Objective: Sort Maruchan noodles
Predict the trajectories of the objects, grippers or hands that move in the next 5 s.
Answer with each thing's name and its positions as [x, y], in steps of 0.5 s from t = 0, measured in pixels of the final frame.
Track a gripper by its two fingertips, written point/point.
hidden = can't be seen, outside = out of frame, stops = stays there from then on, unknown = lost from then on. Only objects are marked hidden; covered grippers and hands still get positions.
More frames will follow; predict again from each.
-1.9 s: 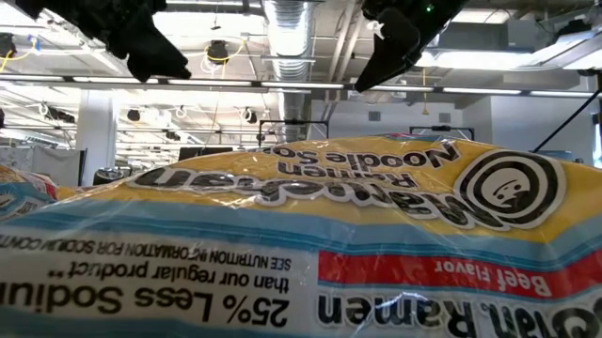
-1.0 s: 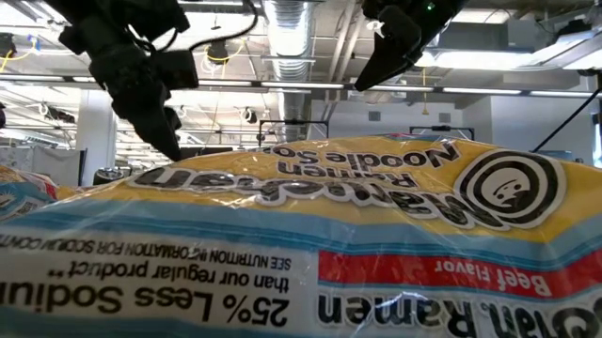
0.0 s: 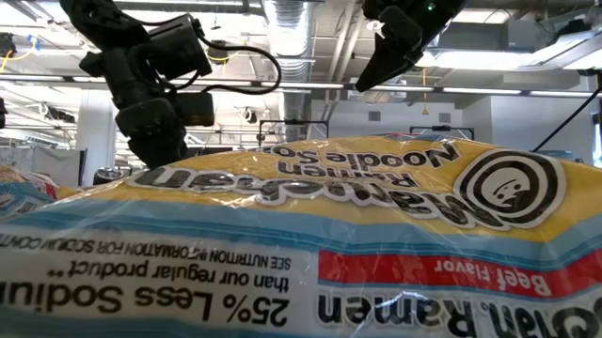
red-orange ramen packet: hidden hidden hidden hidden [199, 163] [218, 133] [222, 119] [226, 140] [226, 163] hidden hidden
robot's left gripper: [166, 213]/[163, 212] [168, 215]/[167, 214] [189, 203]/[189, 203] [209, 190]/[209, 190] [224, 151]/[224, 151] [232, 109]/[232, 109] [225, 108]/[225, 108] [237, 125]/[237, 125] [237, 153]/[237, 153] [234, 172]/[234, 172] [231, 173]/[232, 175]

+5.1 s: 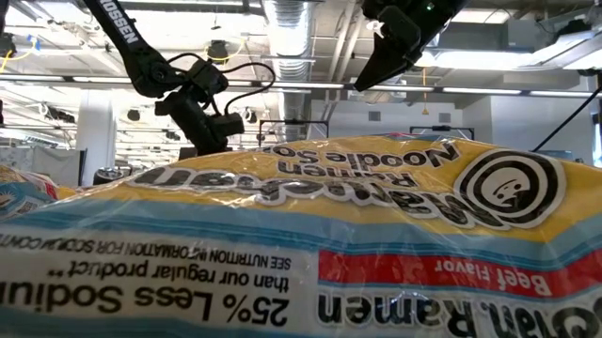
robot's left gripper: [232, 172]/[234, 176] [236, 171]/[237, 176] [236, 167]/[238, 173] [236, 112]/[239, 114] [233, 80]/[233, 78] [234, 78]/[234, 76] [234, 78]/[234, 76] [234, 78]/[234, 76] [231, 83]/[231, 81] stops
robot's right gripper: [355, 87]/[357, 89] [355, 87]/[357, 89] [355, 87]/[357, 89] [355, 88]/[357, 89] [373, 102]/[375, 104] [466, 122]/[460, 126] [578, 107]/[561, 121] outside/[595, 134] outside outside outside

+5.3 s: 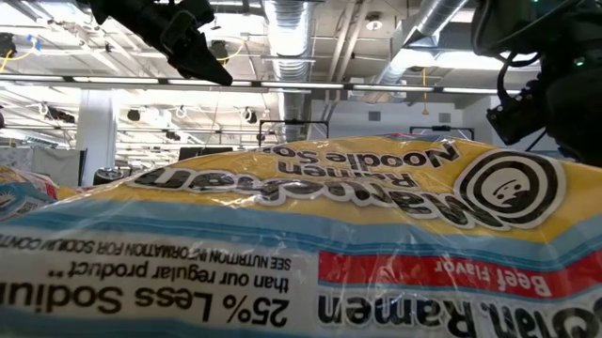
yellow, blue and red ramen packet: hidden hidden hidden [341, 83] [341, 86] [341, 91] [330, 117] hidden hidden hidden hidden
robot's right gripper: outside [559, 172]/[558, 172] [441, 113]/[441, 113] [361, 82]/[361, 82] [341, 65]/[341, 65] [343, 68]/[343, 68] [328, 117]/[328, 117] [331, 147]/[331, 147] [333, 151]/[333, 151] [336, 154]/[338, 154] [335, 155]/[339, 153]

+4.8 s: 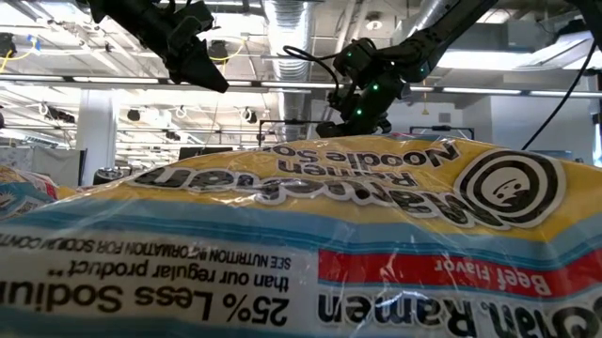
robot's left gripper: [225, 90]/[227, 88] [225, 91]/[227, 88] [225, 91]/[227, 88] [220, 95]/[222, 94] [217, 91]/[220, 89] [203, 54]/[201, 41] [162, 21]/outside [90, 24]/outside outside outside outside
robot's right gripper: [335, 155]/[339, 153] [328, 155]/[332, 154] [315, 136]/[318, 135] [332, 118]/[334, 117] [351, 84]/[353, 84] [375, 33]/[378, 35] [386, 23]/[388, 25] [386, 17]/[388, 20] [388, 10]/[389, 13] [390, 1]/[391, 5] [395, 13]/[395, 16]

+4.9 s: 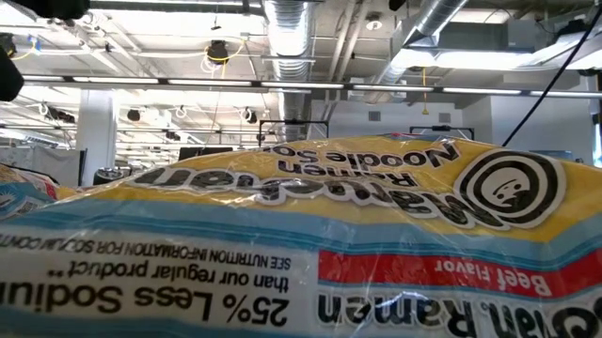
ramen packet with red band: hidden hidden hidden hidden hidden [26, 209] [73, 202] [87, 204] [85, 206] stops
robot's left gripper: outside outside outside outside outside [44, 229]/[43, 229] [147, 213]/[147, 213] [163, 199]/[163, 199] [170, 191]/[174, 184] [157, 133]/[159, 126] [88, 112]/[89, 105]
robot's right gripper: [393, 8]/[394, 11] [401, 34]/[401, 36] [399, 34]/[399, 36] [399, 34]/[398, 36] [398, 34]/[398, 36] [398, 34]/[398, 36] [398, 34]/[398, 36] [398, 34]/[398, 36] [398, 34]/[398, 36] [398, 32]/[399, 34] [405, 18]/[405, 22]

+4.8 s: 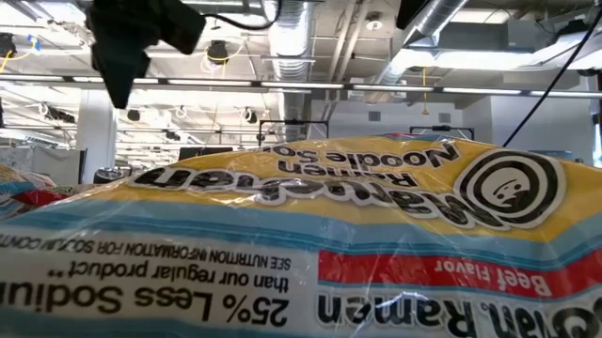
robot's left gripper: [124, 106]/[125, 99] [77, 142]/[79, 133] [88, 179]/[90, 173] [102, 181]/[106, 177] [98, 181]/[100, 177] [94, 181]/[96, 176] [94, 181]/[96, 176] [91, 181]/[93, 175] [101, 180]/[106, 174] [85, 210]/[89, 206] [115, 214]/[121, 209]
robot's right gripper: [401, 26]/[401, 29] [385, 2]/[386, 10] [313, 11]/[315, 23] [295, 59]/[299, 69] [261, 89]/[265, 97] [228, 130]/[230, 134] [219, 117]/[220, 121] [234, 137]/[230, 136] [218, 161]/[206, 146] [216, 184]/[204, 167] [236, 204]/[218, 184]

